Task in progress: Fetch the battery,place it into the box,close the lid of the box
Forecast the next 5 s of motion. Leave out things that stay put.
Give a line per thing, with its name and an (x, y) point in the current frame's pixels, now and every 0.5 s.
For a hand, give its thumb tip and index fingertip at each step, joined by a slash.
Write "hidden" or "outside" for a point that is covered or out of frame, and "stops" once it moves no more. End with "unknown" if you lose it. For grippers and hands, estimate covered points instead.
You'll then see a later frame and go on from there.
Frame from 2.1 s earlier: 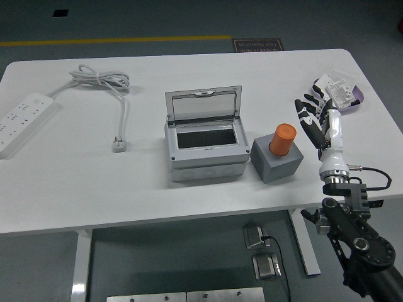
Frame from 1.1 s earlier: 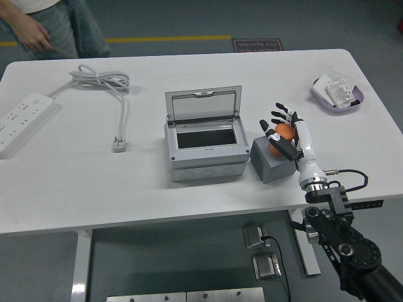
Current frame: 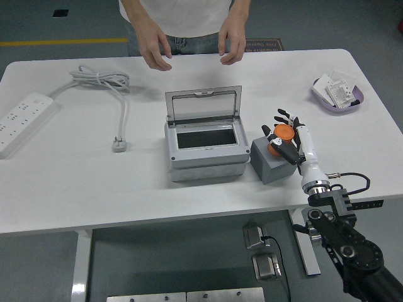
orange cylindrical battery: (281, 140) (281, 140) (283, 140) (283, 141) (282, 138) (274, 125) (248, 112) (224, 117) (223, 118) (217, 117) (214, 121)
black and white robot hand: (264, 126)/(278, 109) (265, 127)/(280, 111) (274, 130)/(276, 116) (273, 133)/(273, 119) (273, 128)/(269, 119) (260, 116)/(256, 108) (230, 110)/(225, 103) (208, 122)/(203, 114) (208, 125)/(202, 116) (202, 123)/(196, 114) (198, 128)/(193, 118)
human hand on the left: (171, 57)/(171, 68) (187, 90)/(193, 104) (181, 96)/(184, 115) stops
human hand on the right: (222, 55)/(221, 61) (208, 92)/(216, 108) (207, 96)/(215, 112) (210, 94)/(214, 113) (210, 92)/(214, 113) stops

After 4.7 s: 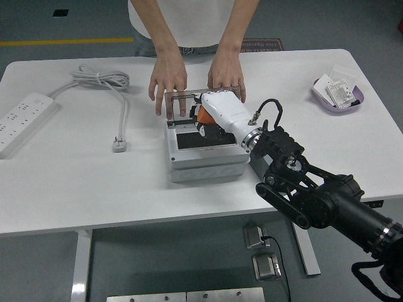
orange cylindrical battery: (213, 116) (215, 125) (215, 126) (214, 127) (210, 134) (205, 145) hidden hidden hidden hidden hidden
black and white robot hand: (196, 123)/(191, 114) (200, 131)/(194, 121) (200, 133)/(194, 123) (197, 132)/(194, 121) (192, 132)/(192, 117) (191, 128)/(192, 109) (189, 108)/(196, 90) (194, 92)/(201, 76) (201, 87)/(209, 72) (195, 99)/(203, 84) (194, 110)/(200, 94)

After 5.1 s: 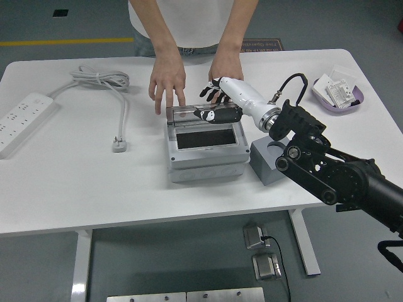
transparent hinged box lid: (203, 113) (204, 119) (204, 124) (205, 131) stops
black and white robot hand: (194, 113)/(200, 96) (194, 121)/(200, 104) (193, 127)/(199, 109) (190, 128)/(200, 111) (214, 118)/(229, 103) (262, 97)/(277, 89) (326, 55)/(332, 51) (385, 33)/(356, 27) (401, 53)/(385, 6) (402, 57)/(387, 8) (402, 48)/(380, 10)
human hand on the left: (179, 94)/(183, 116) (179, 94)/(183, 116) (178, 94)/(183, 116) (178, 92)/(182, 112) (131, 40)/(128, 57) (11, 1)/(6, 4) outside outside outside outside outside
human hand on the right: (212, 90)/(213, 114) (212, 90)/(213, 114) (212, 90)/(213, 113) (212, 90)/(214, 110) (177, 64)/(182, 71) (54, 29)/(55, 35) outside outside outside outside outside

